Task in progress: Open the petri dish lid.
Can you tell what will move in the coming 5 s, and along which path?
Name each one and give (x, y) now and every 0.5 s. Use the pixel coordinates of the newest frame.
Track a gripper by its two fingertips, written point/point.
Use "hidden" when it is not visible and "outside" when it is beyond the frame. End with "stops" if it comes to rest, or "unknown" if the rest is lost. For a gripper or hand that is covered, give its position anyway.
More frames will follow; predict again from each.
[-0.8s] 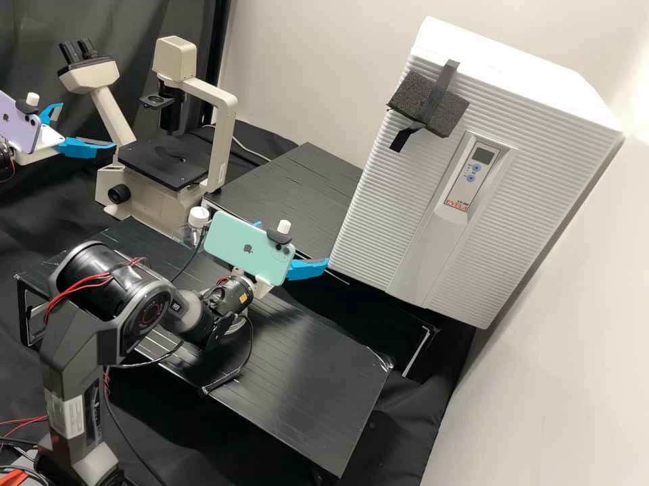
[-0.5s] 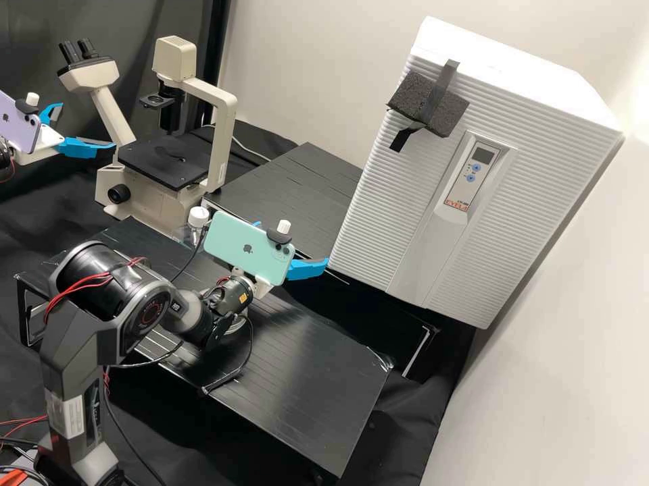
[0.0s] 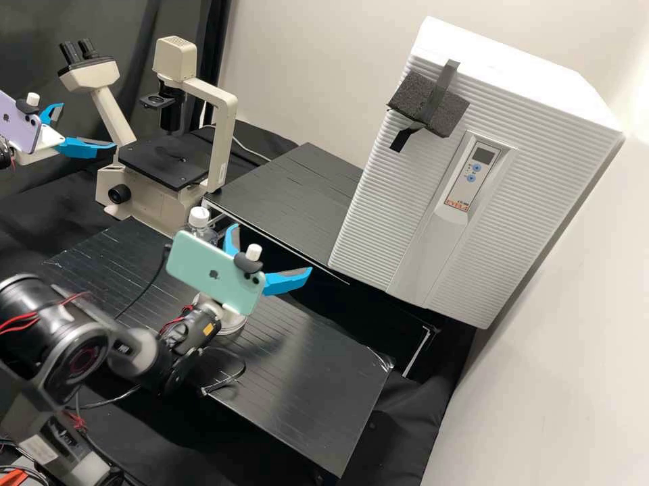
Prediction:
robot's right gripper: (309, 275)/(240, 232) (270, 280)/(195, 241) (272, 304)/(200, 263) (255, 307)/(179, 269) (258, 314)/(184, 277) (258, 307)/(183, 267) (259, 309)/(184, 269) (257, 320)/(183, 280) (250, 315)/(187, 282) (250, 313)/(188, 280) (252, 315)/(195, 280)

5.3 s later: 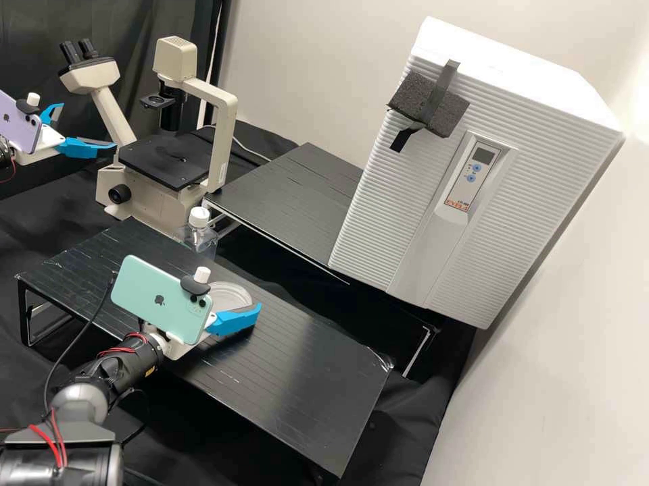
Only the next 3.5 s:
clear petri dish lid: (224, 303) (231, 303) (259, 309) (295, 338) (308, 349) (307, 354) stops
robot's right gripper: (256, 313)/(198, 277) (258, 315)/(200, 276) (285, 329)/(232, 277) (324, 360)/(274, 309) (339, 378)/(292, 324) (334, 377)/(282, 325) (330, 377)/(277, 328) (336, 384)/(275, 326)

